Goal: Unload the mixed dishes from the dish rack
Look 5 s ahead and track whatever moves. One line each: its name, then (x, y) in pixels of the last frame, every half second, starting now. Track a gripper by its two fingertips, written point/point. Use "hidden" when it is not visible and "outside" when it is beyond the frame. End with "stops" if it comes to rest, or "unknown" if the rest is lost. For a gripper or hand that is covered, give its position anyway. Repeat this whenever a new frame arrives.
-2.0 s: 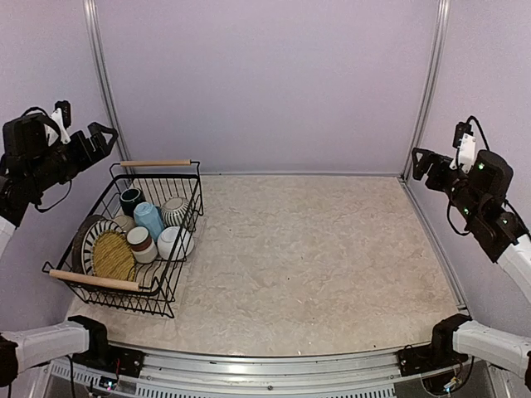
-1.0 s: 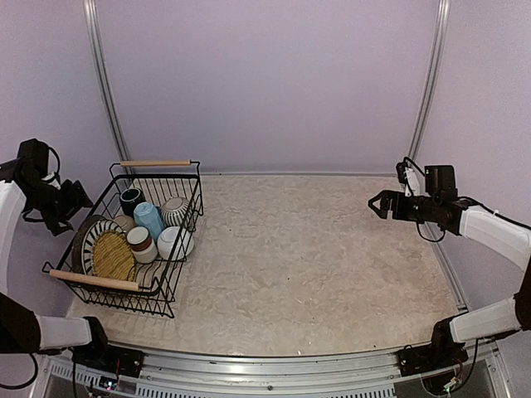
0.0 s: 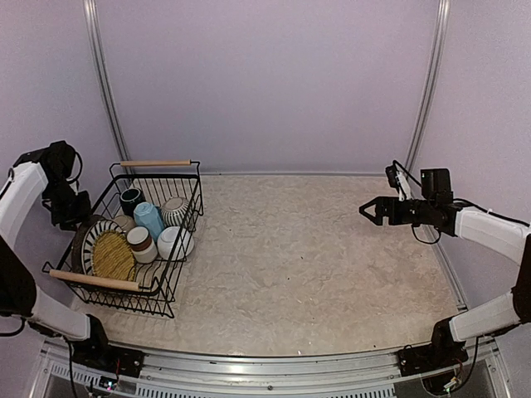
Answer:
robot's left gripper: (78, 229)/(90, 225) (83, 229)/(92, 227) (81, 228)/(91, 227) (94, 201)/(115, 196) (109, 226)/(129, 225) (106, 224)/(128, 226) (103, 226)/(126, 225) (103, 220)/(123, 217) (64, 221)/(81, 209) (70, 231)/(75, 208) (70, 211)/(87, 199)
robot's right gripper: (360, 210)/(380, 210) (356, 212)/(374, 212) (355, 213)/(373, 212) (354, 213)/(372, 213) (352, 214)/(374, 216) (351, 215)/(372, 216) (351, 215)/(372, 216) (351, 214)/(371, 216) (349, 215)/(368, 216) (347, 221)/(365, 222) (346, 221)/(362, 221)

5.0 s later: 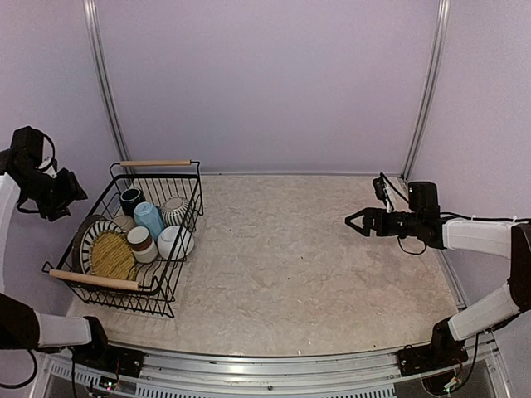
grey reindeer plate: (94, 248) (94, 248) (94, 248) (92, 248) (90, 247) (85, 241) (78, 222) (78, 188) (108, 165) (170, 153) (233, 177)
robot's left gripper: (69, 210)/(85, 196) (72, 216)/(86, 215) (74, 222)/(85, 223) (81, 230)/(85, 230) (81, 230)/(83, 230) (75, 223)/(76, 223) (66, 199)/(67, 200) (60, 175)/(62, 175) (74, 147)/(76, 147) (132, 142)/(132, 141) (211, 168)/(211, 168)
robot's right gripper: (346, 221)/(362, 222) (347, 218)/(359, 217) (349, 215)/(361, 212) (349, 216)/(360, 213) (348, 216)/(360, 213) (348, 217)/(359, 214) (346, 221)/(358, 219) (340, 220)/(353, 218) (318, 214)/(333, 213) (293, 199)/(305, 206) (286, 177)/(292, 191)

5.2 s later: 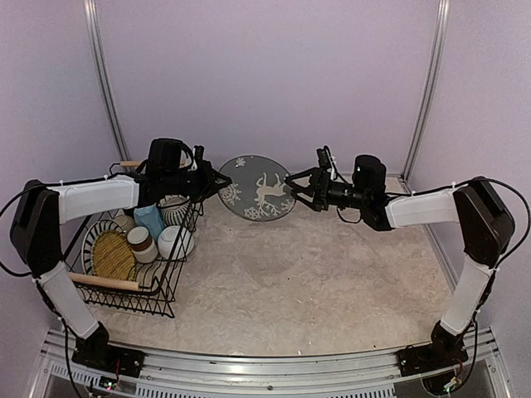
grey reindeer plate: (256, 188) (264, 192) (277, 198) (296, 214) (307, 257) (301, 303) (301, 309) (302, 315) stops
robot's left gripper: (229, 181)/(230, 181) (233, 184)/(234, 183) (249, 187)/(250, 187) (235, 183)/(253, 165) (186, 162)/(206, 142) (133, 161)/(151, 136) (106, 202)/(129, 182) (83, 225)/(102, 215) (89, 219)/(104, 217) (96, 224)/(107, 223) (98, 229)/(106, 228)
robot's right gripper: (286, 181)/(291, 194) (303, 195)/(310, 208) (305, 196)/(306, 200) (325, 215)/(325, 215) (337, 250)/(337, 251) (323, 299)/(323, 299) (319, 279)/(330, 279) (322, 269)/(339, 266) (322, 263)/(338, 260) (321, 253)/(337, 249) (321, 249)/(336, 245)

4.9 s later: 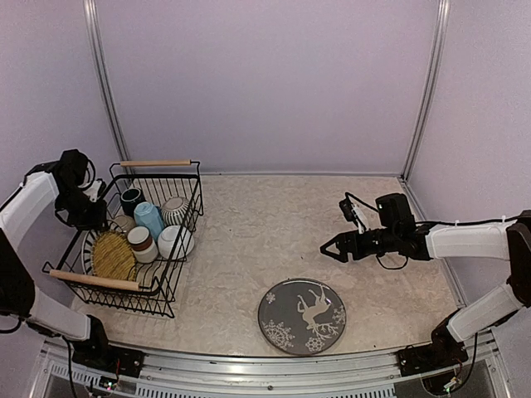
white plate with dark stripes: (105, 252) (105, 252) (105, 252) (105, 252) (106, 251) (102, 248) (96, 241) (105, 210) (114, 179) (154, 164) (247, 205)
woven bamboo plate: (114, 258) (114, 258) (114, 258) (115, 257) (115, 257) (116, 256) (120, 255) (124, 257) (128, 258) stops
robot's left gripper: (98, 229)/(106, 229) (92, 222)/(102, 222) (95, 226)/(101, 226) (96, 228)/(101, 228) (100, 228)/(104, 229) (93, 224)/(96, 225) (84, 214)/(86, 214) (69, 197)/(71, 198) (62, 169)/(65, 169) (123, 148)/(124, 147) (218, 182)/(220, 182)
robot's right gripper: (322, 250)/(336, 246) (320, 247)/(335, 243) (320, 247)/(335, 243) (320, 247)/(334, 243) (319, 246)/(333, 242) (319, 246)/(333, 242) (319, 246)/(332, 242) (318, 247)/(332, 243) (318, 247)/(332, 244) (314, 234)/(327, 236) (312, 210)/(317, 218)

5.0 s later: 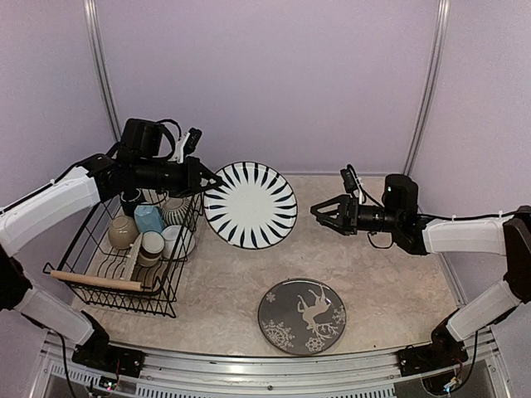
white plate with dark stripes: (250, 206) (279, 225) (289, 239) (300, 281) (302, 305) (303, 309) stops
woven bamboo plate: (131, 260) (131, 260) (131, 260) (131, 260) (131, 260) (131, 260) (131, 260) (131, 259) (126, 257) (123, 253) (121, 240)
robot's left gripper: (219, 182)/(220, 182) (254, 202)/(256, 202) (250, 193)/(261, 186) (199, 169)/(216, 150) (150, 174)/(167, 152) (128, 230)/(152, 213) (125, 251)/(151, 247) (127, 253)/(143, 252) (120, 249)/(128, 248) (113, 246)/(117, 245) (111, 236)/(114, 236)
robot's right gripper: (312, 210)/(317, 218) (313, 215)/(315, 222) (314, 223)/(315, 224) (324, 265)/(325, 266) (322, 285)/(324, 285) (318, 289)/(328, 287) (322, 279)/(340, 274) (326, 262)/(347, 257) (326, 257)/(346, 252) stops

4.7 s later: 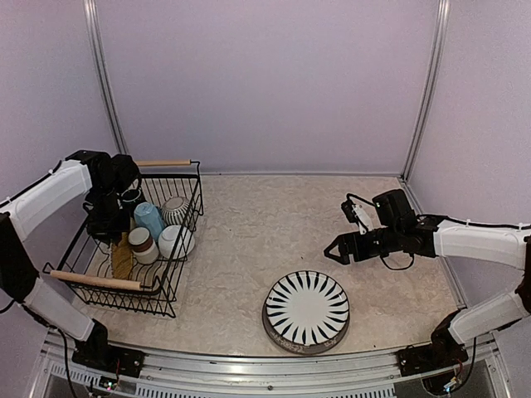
woven bamboo plate: (122, 252) (121, 232) (122, 192) (107, 167) (137, 148) (247, 179) (283, 209) (292, 218) (301, 262) (306, 295) (302, 305)
robot's left gripper: (112, 244)/(116, 244) (110, 220)/(111, 220) (106, 181)/(107, 181) (87, 162)/(88, 162) (112, 150)/(112, 149) (220, 178)/(221, 177) (258, 201)/(258, 200) (256, 204)/(266, 198) (199, 171)/(219, 158) (144, 165)/(160, 146) (110, 210)/(134, 188)
robot's right gripper: (325, 253)/(345, 249) (324, 252)/(344, 248) (321, 249)/(342, 244) (319, 240)/(343, 238) (315, 228)/(336, 230) (310, 204)/(318, 208) (314, 210)/(316, 213) (317, 218)/(317, 219) (323, 257)/(324, 257) (326, 291)/(326, 291) (320, 294)/(322, 294)

